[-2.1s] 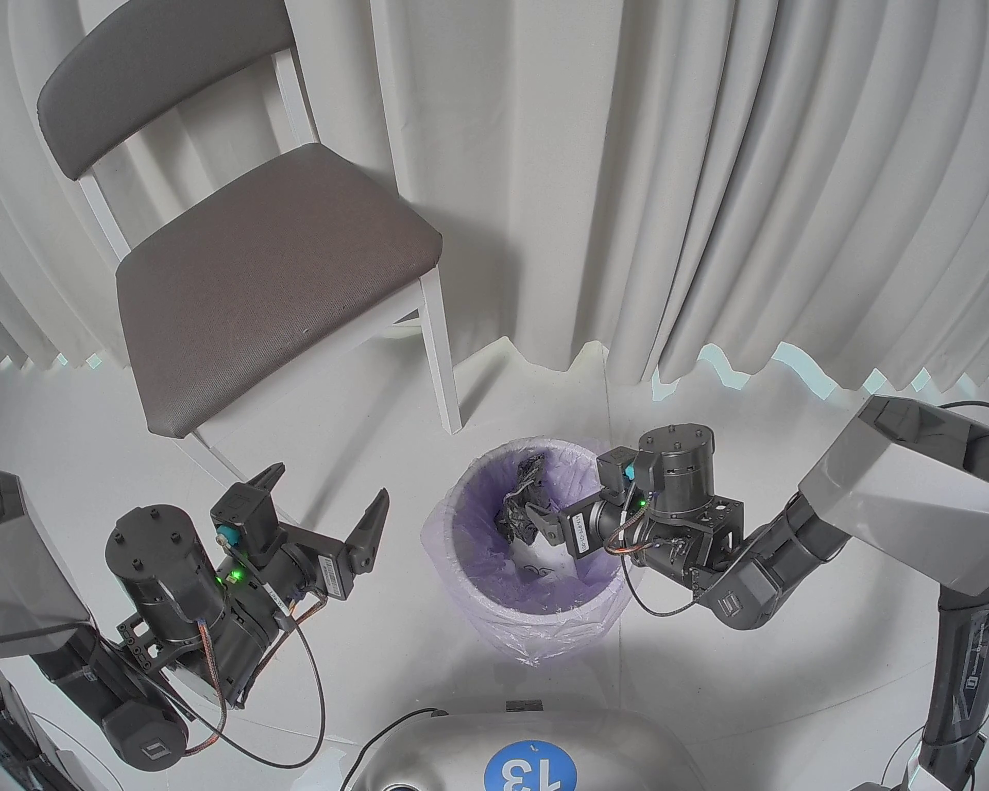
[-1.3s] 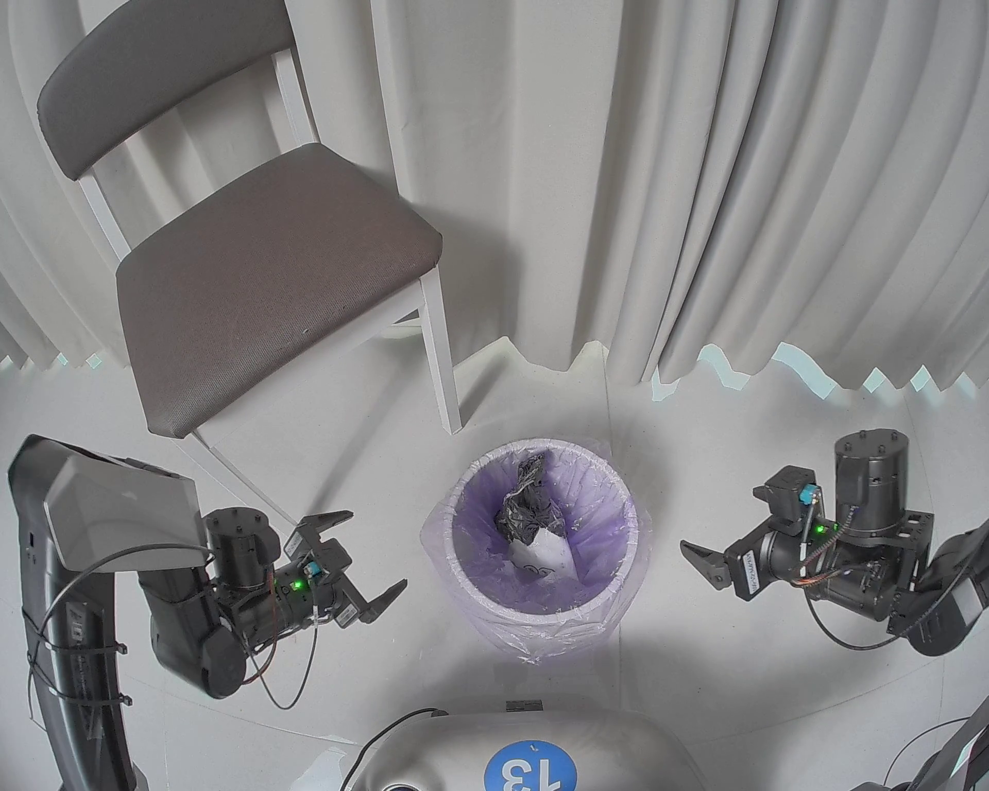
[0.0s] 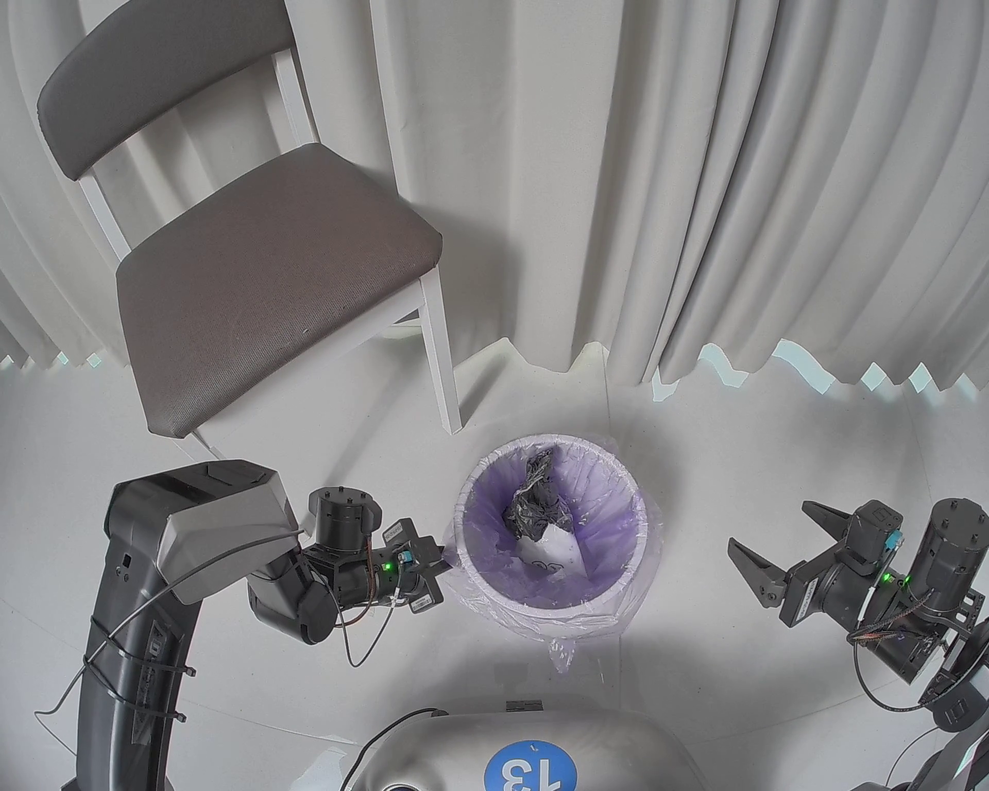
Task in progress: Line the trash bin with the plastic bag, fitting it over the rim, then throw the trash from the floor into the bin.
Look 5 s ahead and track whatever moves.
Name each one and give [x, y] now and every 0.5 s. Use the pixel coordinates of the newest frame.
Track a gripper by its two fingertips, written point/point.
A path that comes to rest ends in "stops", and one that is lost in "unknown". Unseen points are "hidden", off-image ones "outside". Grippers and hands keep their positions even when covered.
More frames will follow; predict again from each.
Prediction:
white printed wrapper: [549, 552] [533, 558] [522, 559] [520, 556] stops
robot's left gripper: [462, 555]/[464, 559] [443, 527]/[445, 530] [453, 512]/[454, 515] [456, 513]/[457, 515] [464, 494]/[466, 497] [472, 502]/[474, 504] [435, 468]/[473, 514] [405, 468]/[440, 520] [393, 415]/[435, 479] [342, 304]/[415, 355] [281, 235]/[365, 276]
robot's right gripper: [734, 546]/[804, 511] [725, 547]/[795, 513] [714, 557]/[782, 522] [707, 566]/[775, 533] [704, 578]/[770, 545] [703, 583]/[768, 551] [702, 590]/[767, 560] [693, 574]/[756, 546] [713, 527]/[767, 487] [685, 532]/[721, 476] [639, 539]/[663, 481]

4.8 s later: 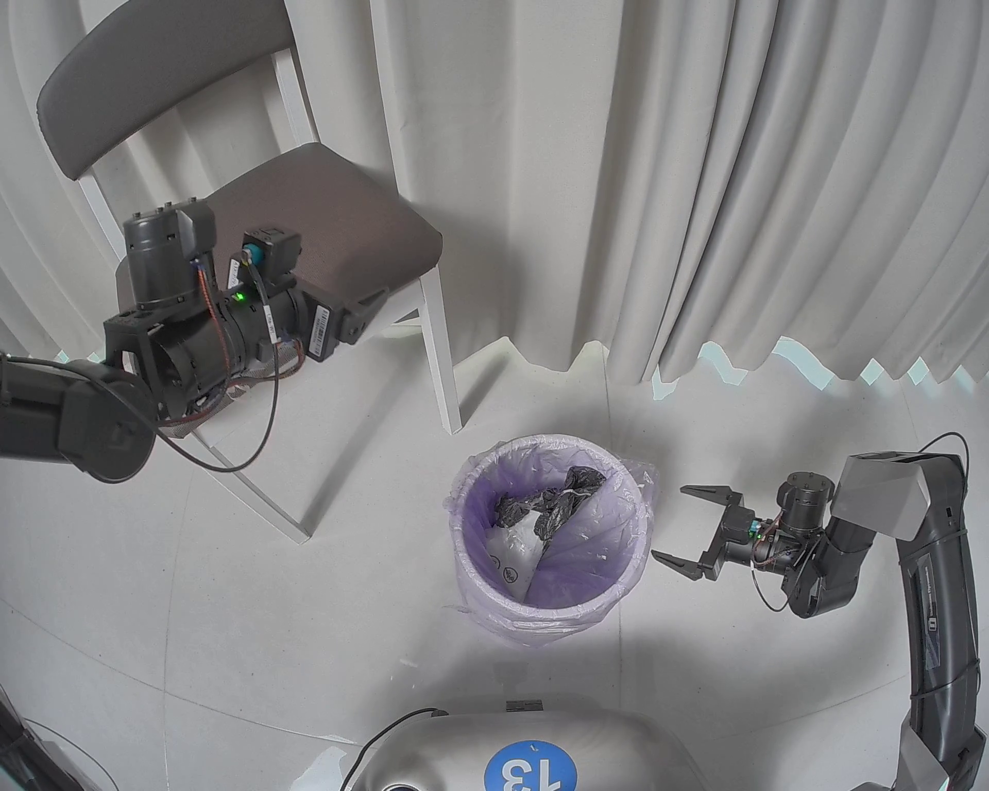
robot's left gripper: [296, 249]/[379, 292] [268, 239]/[353, 279] [243, 256]/[327, 296] [224, 258]/[308, 297] [221, 259]/[304, 297] [219, 270]/[301, 309] [215, 270]/[298, 309] [209, 278]/[291, 320] [211, 278]/[291, 327] [234, 264]/[319, 296] [226, 256]/[312, 274]
robot's right gripper: [648, 552]/[675, 493] [638, 527]/[657, 473] [632, 521]/[642, 469] [624, 510]/[625, 503] [628, 512]/[628, 510] [620, 524]/[621, 522] [609, 553]/[616, 504] [627, 555]/[634, 506] [694, 517]/[705, 473] [715, 370]/[751, 351] [750, 305]/[811, 311]

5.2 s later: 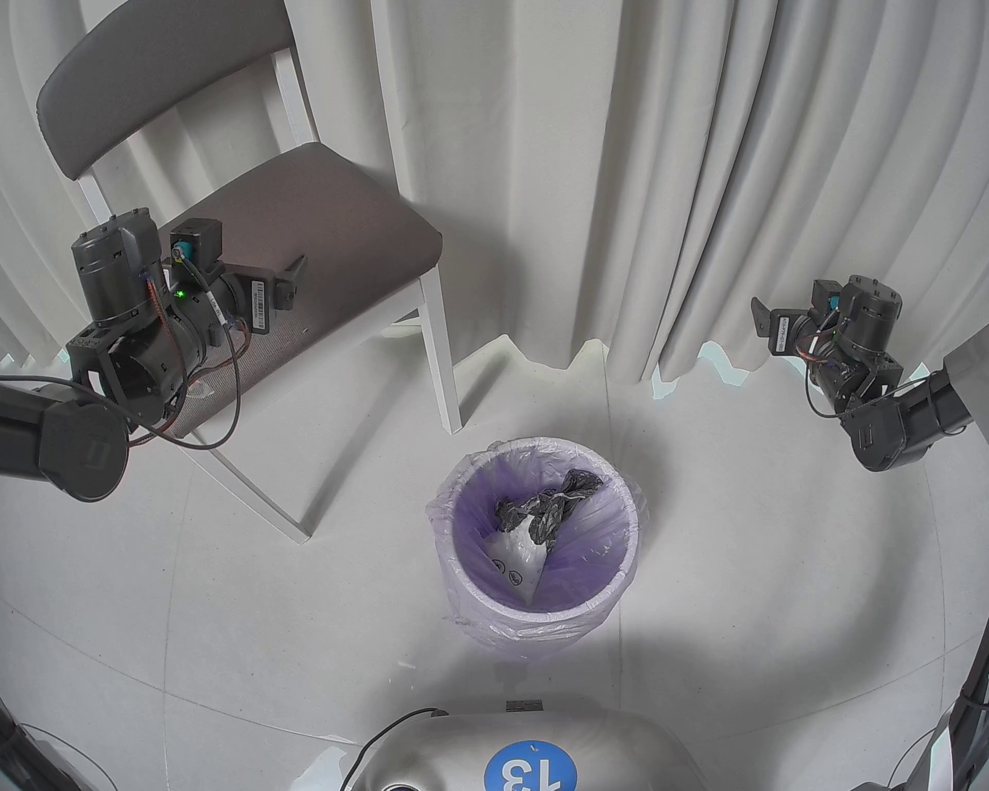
robot's left gripper: [214, 251]/[300, 263] [151, 222]/[241, 222] [25, 206]/[107, 188] outside outside outside outside outside outside [9, 639]/[71, 664] [51, 662]/[121, 698]
robot's right gripper: [755, 295]/[820, 298] [786, 222]/[855, 228] [879, 127]/[949, 153] outside outside outside outside outside outside outside outside

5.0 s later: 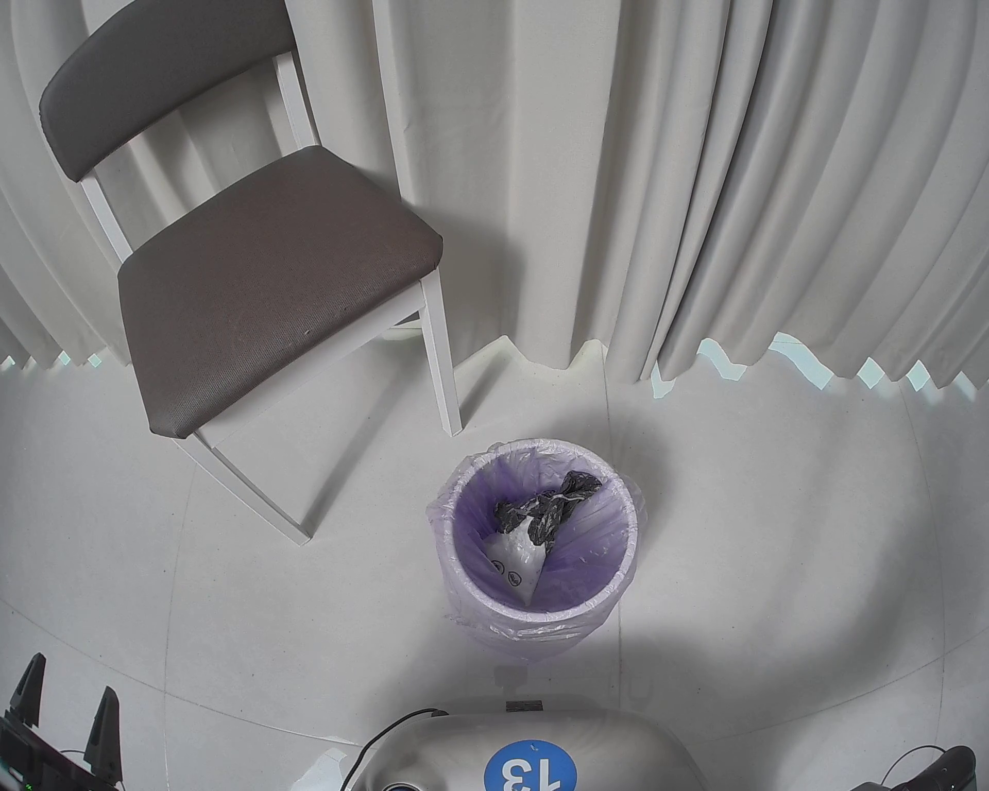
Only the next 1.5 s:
robot's right gripper: outside [966, 629]/outside [927, 669]/[983, 624] [928, 668]/[981, 628]

